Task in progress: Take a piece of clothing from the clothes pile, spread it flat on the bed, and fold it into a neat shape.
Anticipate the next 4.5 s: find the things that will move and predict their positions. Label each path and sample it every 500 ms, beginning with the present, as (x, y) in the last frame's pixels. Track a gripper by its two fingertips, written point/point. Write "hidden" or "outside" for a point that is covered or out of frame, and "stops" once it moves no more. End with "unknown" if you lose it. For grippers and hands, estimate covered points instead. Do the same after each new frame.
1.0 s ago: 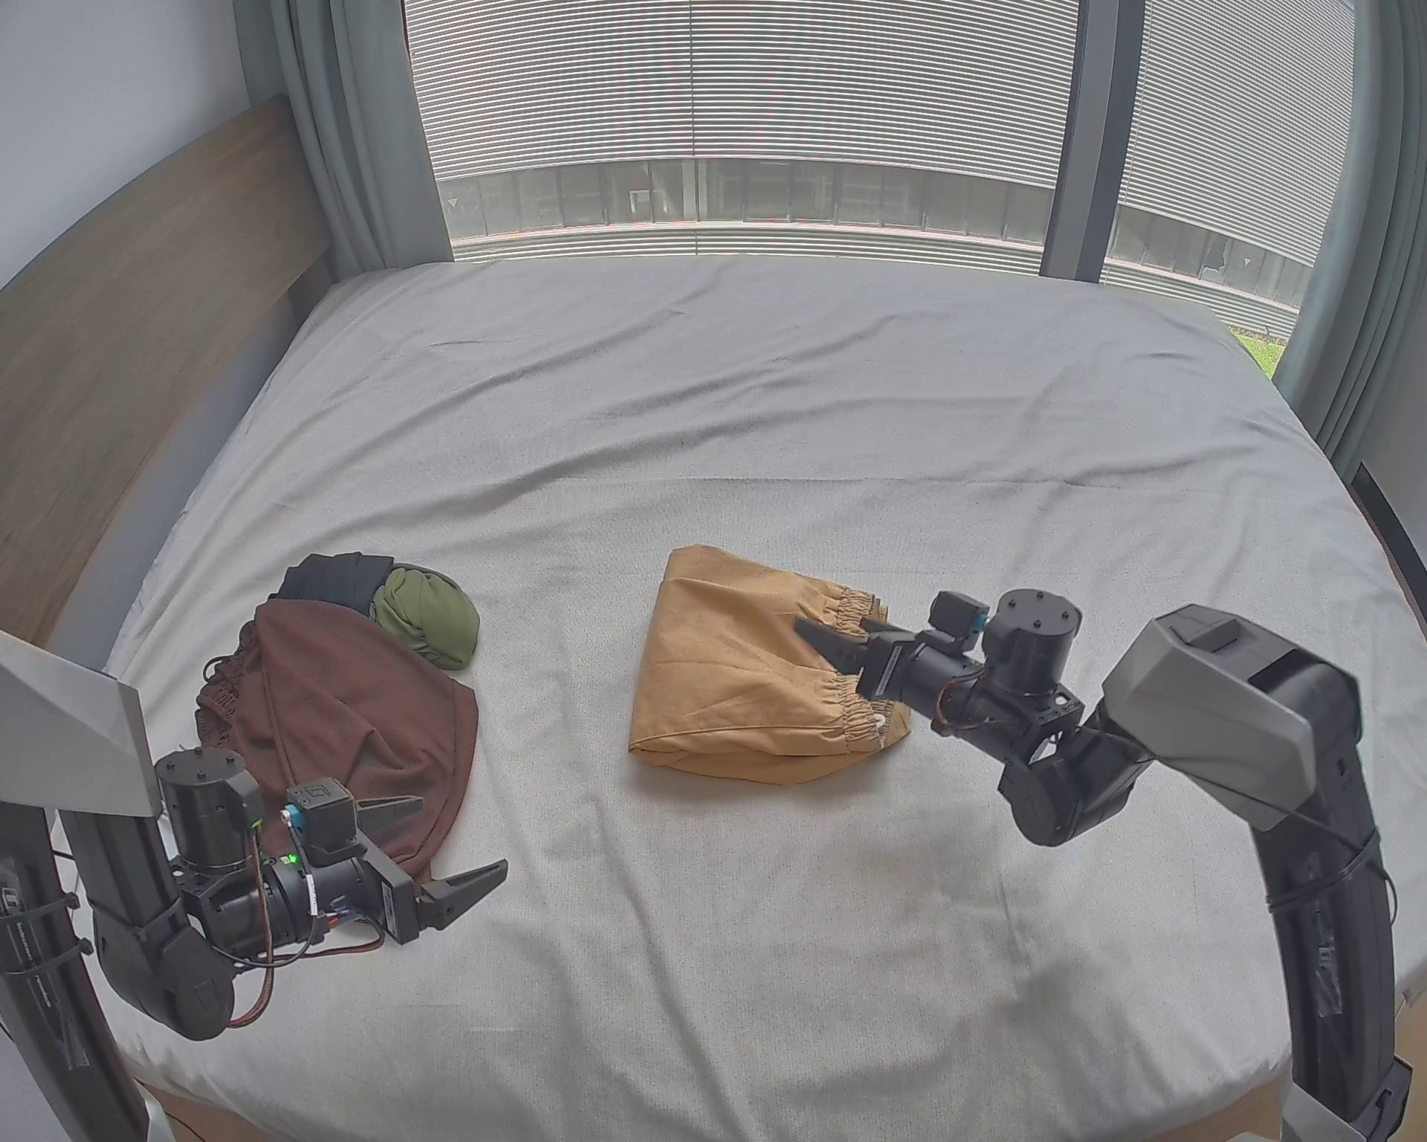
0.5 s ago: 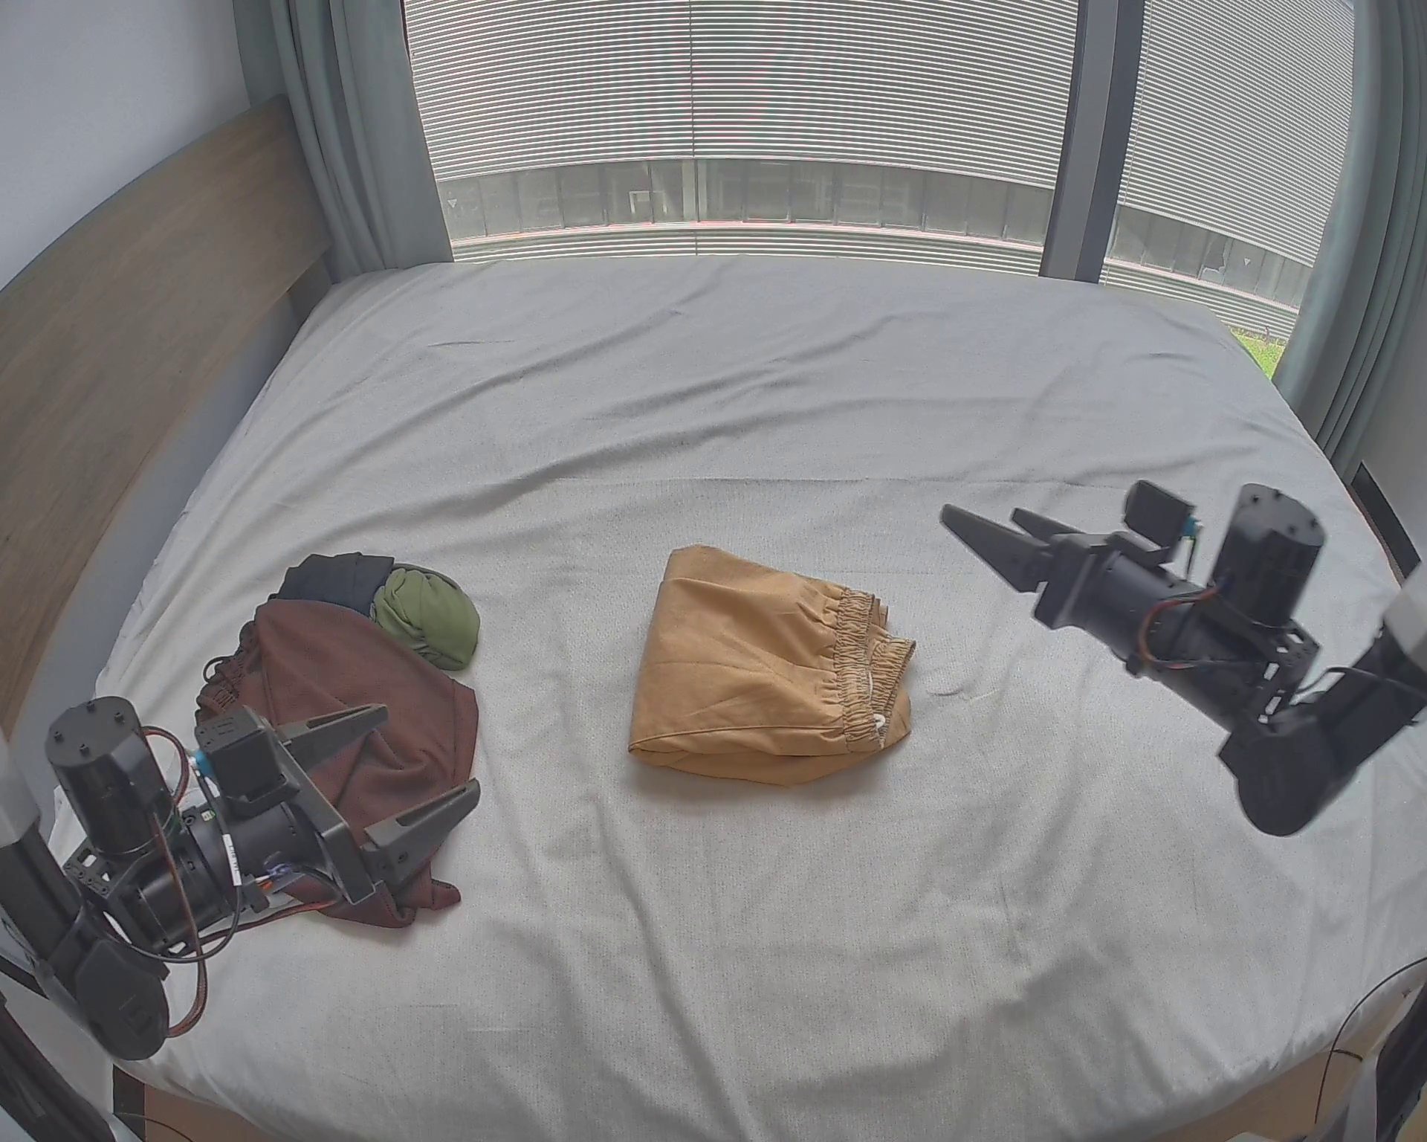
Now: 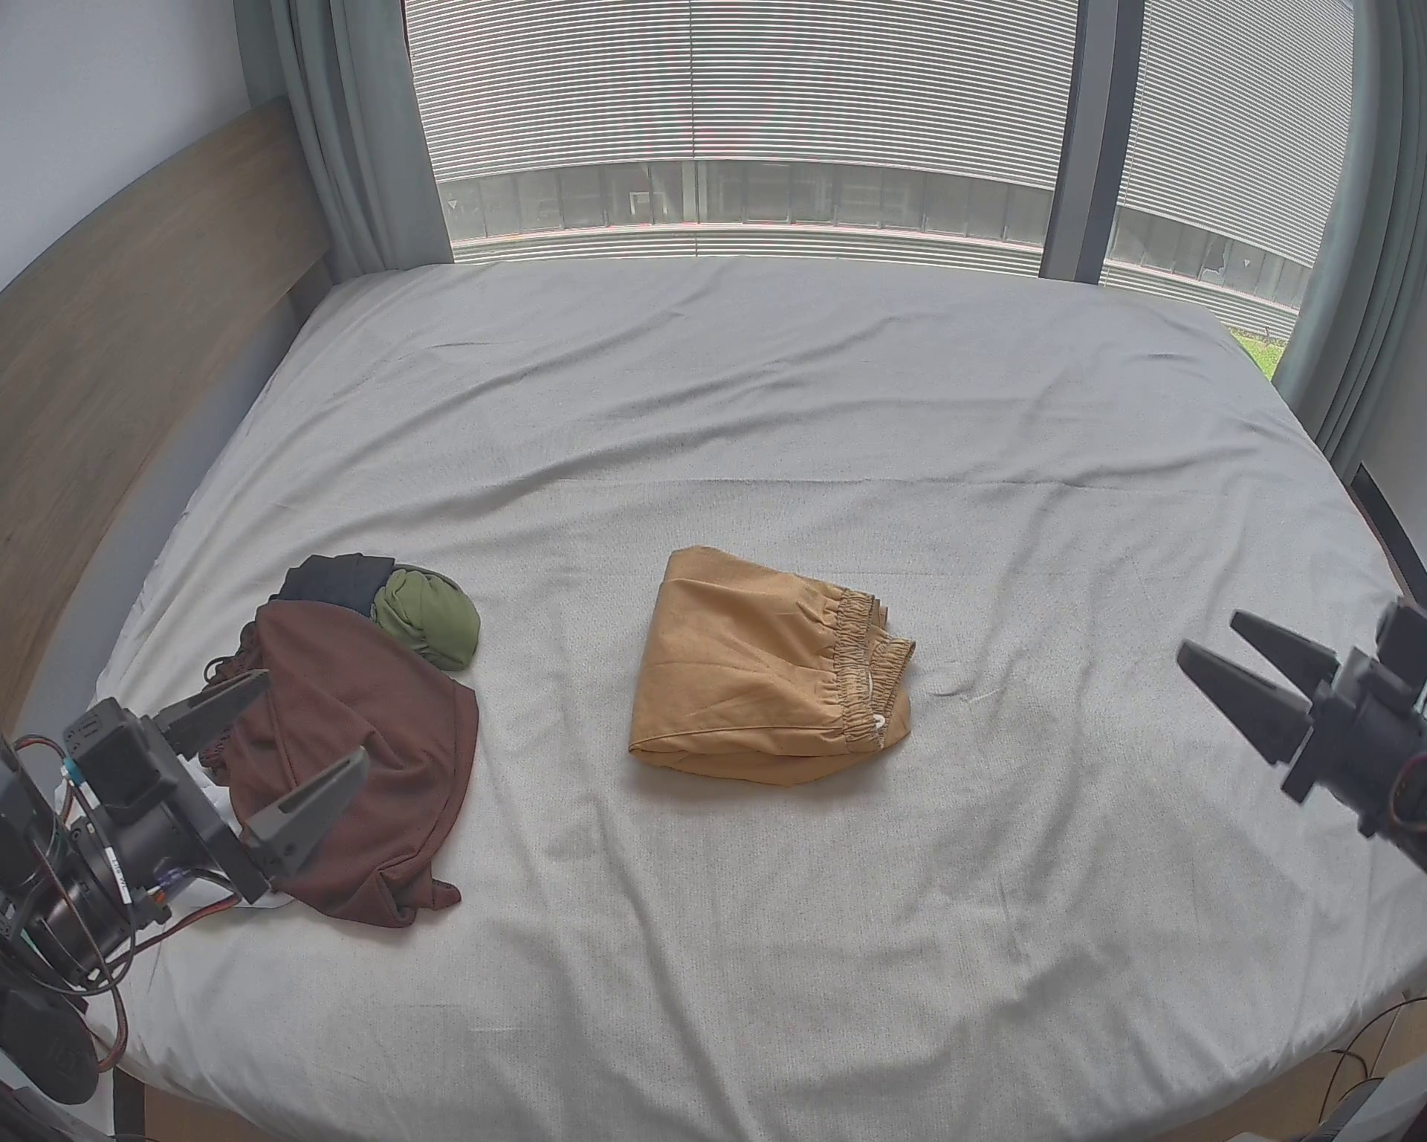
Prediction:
robot's left gripper: (269, 675)/(360, 755) (219, 750)/(310, 830) (204, 855)/(300, 969) (186, 945)/(294, 1079) (148, 979)/(269, 1113) (70, 939)/(184, 1017) (68, 957)/(174, 1010) stops
robot's right gripper: (1188, 635)/(1238, 608) (1263, 803)/(1312, 745) (1328, 890)/(1375, 816) (1321, 990)/(1378, 907) (1354, 951)/(1415, 893) (1366, 932)/outside (1370, 928)/outside (1352, 946)/(1425, 898) stops

